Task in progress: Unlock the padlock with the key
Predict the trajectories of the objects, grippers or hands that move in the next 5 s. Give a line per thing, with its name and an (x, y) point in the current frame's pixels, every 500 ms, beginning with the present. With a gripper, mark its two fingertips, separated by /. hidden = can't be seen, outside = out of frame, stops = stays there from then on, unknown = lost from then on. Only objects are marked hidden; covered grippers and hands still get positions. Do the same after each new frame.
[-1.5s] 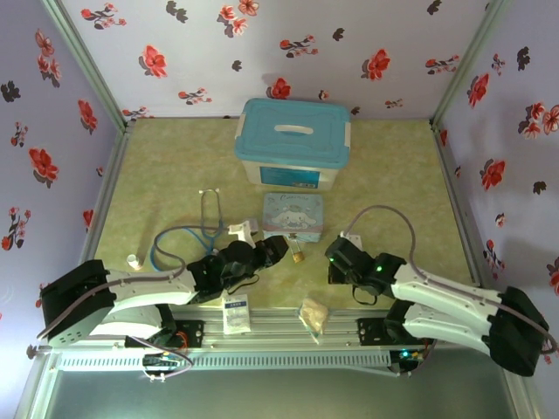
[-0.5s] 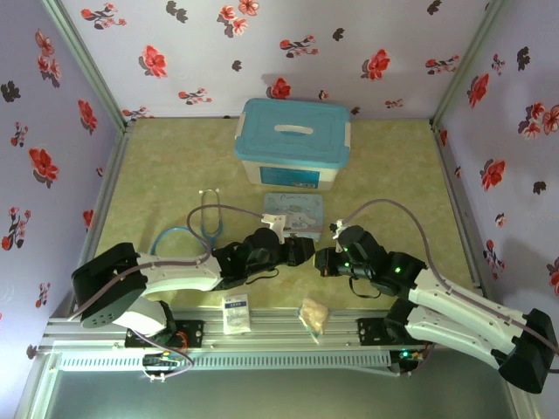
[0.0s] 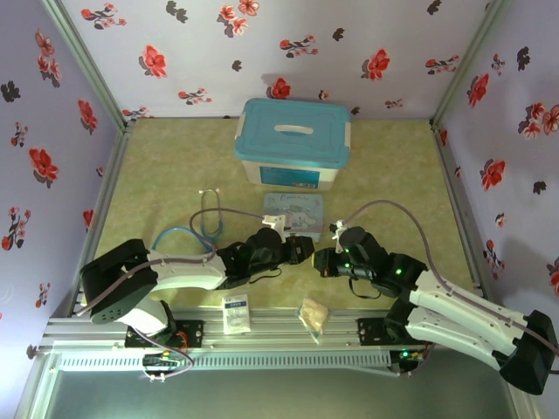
small metal key: hidden hidden hidden (286, 232) (278, 227) (277, 226) (278, 226) (291, 230) (303, 235) hidden hidden
robot's left gripper: (310, 244)/(315, 243) (315, 246)/(315, 246) (294, 225)/(294, 225) (283, 216)/(283, 216) (281, 210)/(281, 210) (280, 211)/(280, 211) (279, 212)/(279, 212) (276, 215)/(279, 214) (274, 223)/(288, 220) (285, 253)/(301, 253) (288, 255)/(304, 255)
robot's right gripper: (314, 258)/(314, 258) (313, 258)/(315, 258) (304, 239)/(319, 239) (292, 229)/(296, 225) (282, 228)/(283, 225) (279, 229)/(279, 227) (280, 227)/(280, 226) (283, 229)/(283, 229) (306, 237)/(307, 237) (324, 247)/(324, 247) (326, 249)/(327, 249)

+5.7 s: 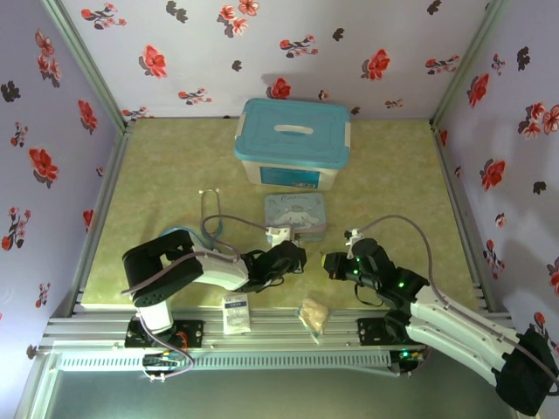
brass padlock: (299, 249) (294, 247) (297, 246) (296, 241) (295, 237) (296, 236) (294, 233) (295, 233) stops
small metal key: (321, 253) (312, 264) (306, 261) (309, 254) (307, 252) (306, 249) (307, 249) (307, 248) (306, 246) (307, 244) (307, 240)
robot's left gripper: (300, 253)/(303, 253) (298, 252)/(300, 252) (299, 248)/(301, 247) (299, 244)/(300, 243) (299, 241)/(300, 240) (300, 240)/(301, 239) (299, 235)/(300, 234) (299, 236)/(301, 234) (299, 235)/(300, 234) (301, 234)/(302, 232) (303, 232)/(304, 231)
robot's right gripper: (325, 259)/(325, 259) (315, 269)/(315, 270) (309, 265)/(309, 265) (313, 258)/(313, 258) (309, 254)/(309, 255) (308, 252)/(308, 252) (309, 253)/(310, 253) (309, 252)/(309, 252) (308, 250)/(308, 250) (310, 247)/(310, 248) (310, 244)/(310, 245)

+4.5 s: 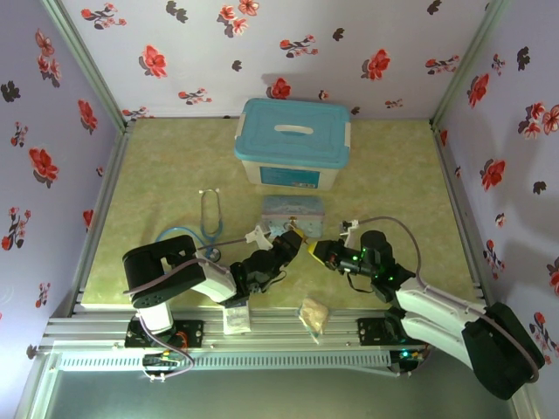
brass padlock: (297, 231) (298, 229) (299, 229) (302, 229) (303, 230) (302, 230) (301, 230) (299, 237) (298, 245) (293, 245) hidden
robot's left gripper: (301, 234)/(302, 232) (303, 232)/(304, 231) (306, 231)/(307, 230) (310, 232)/(311, 230) (306, 231)/(307, 230) (306, 231)/(307, 230) (306, 231)/(307, 230) (301, 241)/(302, 239) (300, 245)/(300, 243) (299, 247)/(300, 246) (296, 249)/(297, 247)
robot's right gripper: (310, 247)/(310, 248) (310, 245)/(310, 245) (311, 240)/(311, 240) (316, 237)/(317, 240) (318, 242)/(319, 243) (315, 245)/(316, 247) (313, 244)/(313, 244) (316, 252)/(320, 252) (310, 262)/(318, 257) (301, 258)/(306, 253) (302, 257)/(302, 256)

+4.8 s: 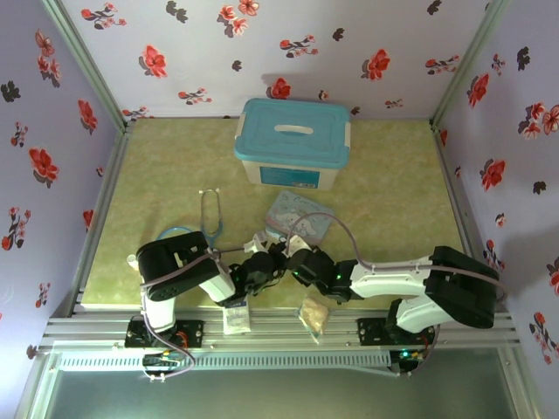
brass padlock: hidden hidden (287, 248) (284, 247) (278, 248) hidden hidden hidden (270, 256) (269, 256) (275, 251)
small metal key: hidden hidden hidden (292, 264) hidden hidden hidden hidden (264, 266) (264, 266) (267, 258)
robot's left gripper: (296, 248)/(297, 246) (295, 250)/(297, 248) (293, 254)/(297, 251) (294, 253)/(296, 252) (282, 255)/(284, 253) (274, 254)/(279, 253) (264, 256)/(271, 256) (266, 259)/(276, 261) (254, 236)/(275, 236) (242, 226)/(261, 225) (250, 238)/(263, 237)
robot's right gripper: (302, 256)/(303, 254) (299, 259)/(299, 259) (294, 263)/(294, 263) (294, 263)/(295, 263) (303, 252)/(311, 250) (313, 249)/(324, 248) (314, 249)/(324, 248) (315, 249)/(325, 248) (300, 260)/(313, 258) (274, 256)/(289, 255) (295, 238)/(310, 239)

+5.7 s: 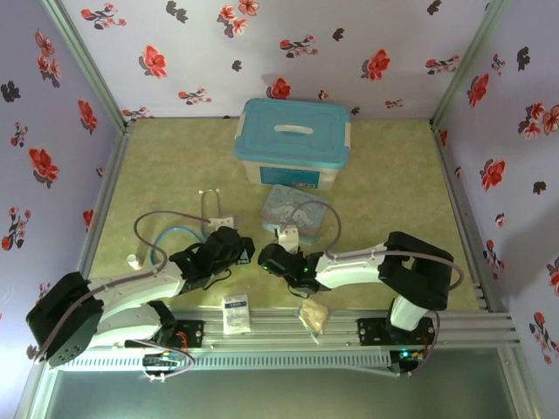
robot's left gripper: (247, 243)/(251, 243) (241, 248)/(246, 248) (241, 249)/(246, 248) (256, 219)/(277, 220) (267, 211)/(285, 212) stops
robot's right gripper: (269, 251)/(285, 250) (274, 253)/(285, 252) (290, 257)/(298, 257) (293, 257)/(300, 257) (293, 253)/(299, 255) (301, 248)/(307, 250) (311, 241)/(318, 245) (289, 245)/(305, 246) (290, 249)/(304, 249) (302, 247)/(310, 248) (316, 246)/(323, 247)

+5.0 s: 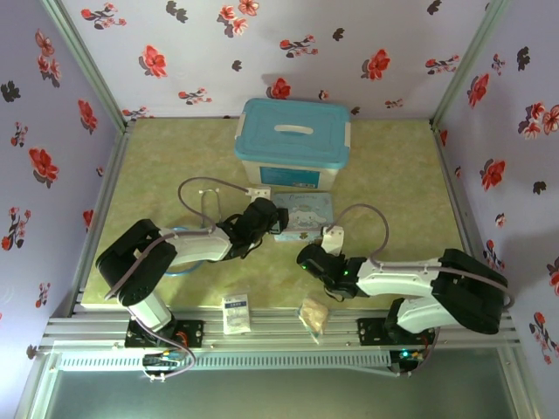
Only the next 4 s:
robot's left gripper: (266, 212)/(283, 212) (266, 211)/(283, 212) (265, 211)/(283, 212) (258, 214)/(280, 215) (242, 216)/(266, 217) (233, 222)/(259, 222) (228, 221)/(254, 221) (172, 206)/(206, 202) (141, 214)/(173, 207)
robot's right gripper: (316, 247)/(323, 247) (325, 270)/(333, 269) (332, 274)/(348, 272) (332, 266)/(351, 270) (331, 266)/(351, 270) (333, 267)/(348, 267) (330, 263)/(345, 260) (336, 226)/(366, 224) (387, 204)/(418, 213)

